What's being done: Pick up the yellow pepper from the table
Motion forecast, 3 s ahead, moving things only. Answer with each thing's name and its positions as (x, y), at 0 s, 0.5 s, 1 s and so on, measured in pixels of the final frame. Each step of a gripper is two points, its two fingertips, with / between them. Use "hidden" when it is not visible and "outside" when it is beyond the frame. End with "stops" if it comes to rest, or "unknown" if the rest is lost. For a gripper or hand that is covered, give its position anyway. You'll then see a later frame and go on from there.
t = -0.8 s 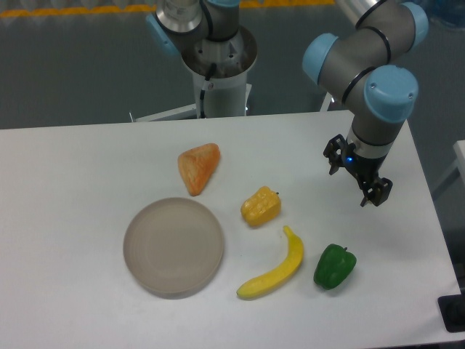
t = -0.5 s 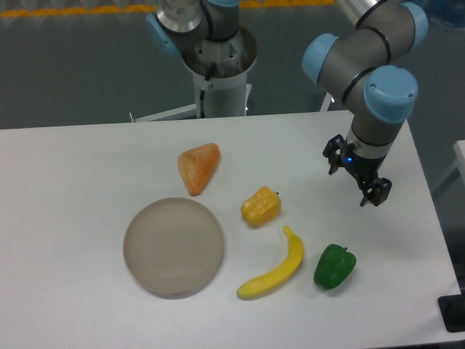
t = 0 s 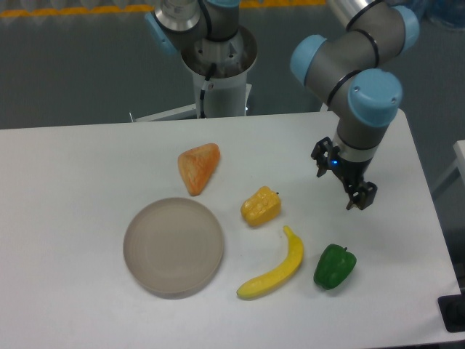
yellow pepper: (261, 207) (261, 207) (261, 207) (261, 208) (268, 207) (283, 203) (312, 190)
gripper: (348, 207)/(321, 177) (310, 209)/(286, 179) (284, 213)/(260, 185) (268, 217)/(244, 189) (263, 219)/(246, 198) (271, 215)/(265, 209) (318, 193)/(311, 187)

